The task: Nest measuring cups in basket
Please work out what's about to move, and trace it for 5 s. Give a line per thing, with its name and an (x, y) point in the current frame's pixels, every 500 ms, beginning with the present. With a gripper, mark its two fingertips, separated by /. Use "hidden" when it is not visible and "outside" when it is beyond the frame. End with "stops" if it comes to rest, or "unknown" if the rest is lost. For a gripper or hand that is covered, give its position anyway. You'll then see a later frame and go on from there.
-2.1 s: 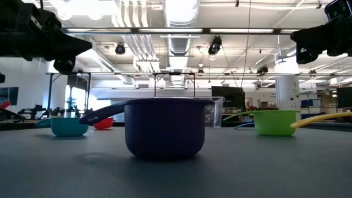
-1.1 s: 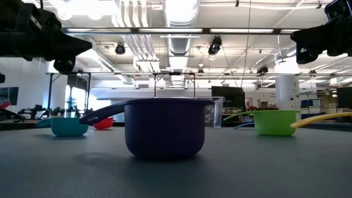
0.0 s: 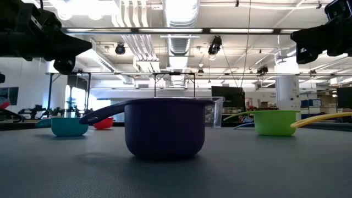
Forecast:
robot's left gripper: (92, 47)/(92, 47) (92, 47)/(92, 47) (92, 47)/(92, 47) (92, 47)/(92, 47) (92, 47)/(92, 47) (92, 47)/(92, 47) (92, 46)/(92, 46) (92, 13)/(92, 13) (144, 24)/(143, 22) (215, 48)/(215, 45) (263, 98)/(262, 103)

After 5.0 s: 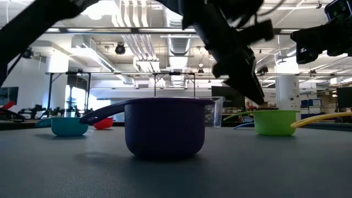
green measuring cup: (272, 122) (254, 104) (236, 86) (218, 68) (174, 80) (172, 85) (173, 87) (174, 89) hidden hidden hidden
robot's left gripper: (263, 98)/(262, 103) (266, 118)/(266, 125) (262, 101)/(262, 101) (214, 63)/(214, 63) (168, 78)/(168, 78) (161, 83)/(161, 83) (161, 86)/(161, 86) (163, 87)/(161, 88) (165, 89)/(163, 90) (170, 81)/(162, 85) (151, 52)/(141, 52)

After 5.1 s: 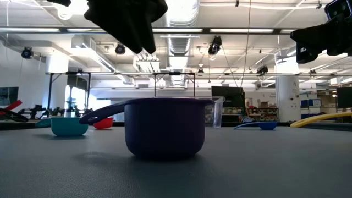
purple measuring cup: (160, 127) (160, 127) (150, 120) (136, 98) (170, 75) (173, 94) (175, 106) (175, 114) stops
robot's left gripper: (151, 52)/(141, 51) (162, 69)/(151, 64) (162, 122)/(149, 126) (146, 108)/(145, 108) (177, 79)/(177, 79) (175, 102)/(175, 102) (178, 100)/(179, 100) (179, 69)/(180, 66) outside outside (130, 3)/outside
robot's right gripper: (293, 41)/(293, 41) (293, 41)/(293, 41) (293, 41)/(293, 41) (293, 41)/(293, 41) (293, 41)/(293, 41) (293, 41)/(293, 41) (293, 41)/(293, 41) (293, 41)/(293, 41) (293, 41)/(293, 41) (292, 35)/(292, 36) (288, 6)/(288, 6)

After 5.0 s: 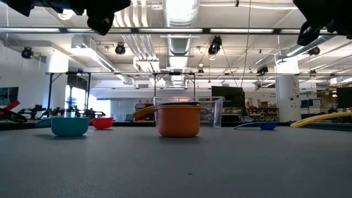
yellow measuring cup: (330, 118) (330, 118) (330, 118) (332, 118) (334, 119) (298, 112) (235, 100) (173, 89) (179, 97) (180, 109) (180, 109)
robot's left gripper: (130, 3)/outside (122, 5)/outside (113, 3)/outside (114, 3)/outside (113, 0)/outside outside outside (95, 13)/(89, 3) (94, 13)/(88, 4) (96, 17)/(90, 9) (97, 12)/(91, 4)
robot's right gripper: (288, 6)/(288, 6) (276, 11)/(276, 11) (312, 45)/(312, 45) outside outside (339, 87)/(339, 87) (217, 58)/(217, 58) (185, 89)/(185, 89) (193, 97)/(193, 98) (192, 87)/(197, 89) (193, 54)/(196, 57)

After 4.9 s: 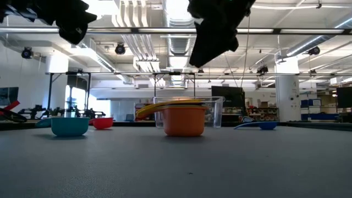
robot's left gripper: (97, 17)/(91, 9) (87, 28)/(82, 21) (77, 49)/(73, 43) (77, 51)/(73, 46) (71, 64)/(66, 58) (79, 53)/(74, 47) (82, 55)/(77, 50) (77, 63)/(71, 57) (77, 93)/(72, 91) (90, 91)/(86, 90) (92, 110)/(85, 112)
robot's right gripper: (195, 61)/(199, 64) (190, 33)/(193, 37) (191, 31)/(193, 34) (191, 31)/(193, 33) (189, 27)/(191, 30) (200, 13)/(200, 18) (217, 7)/(217, 12) stops

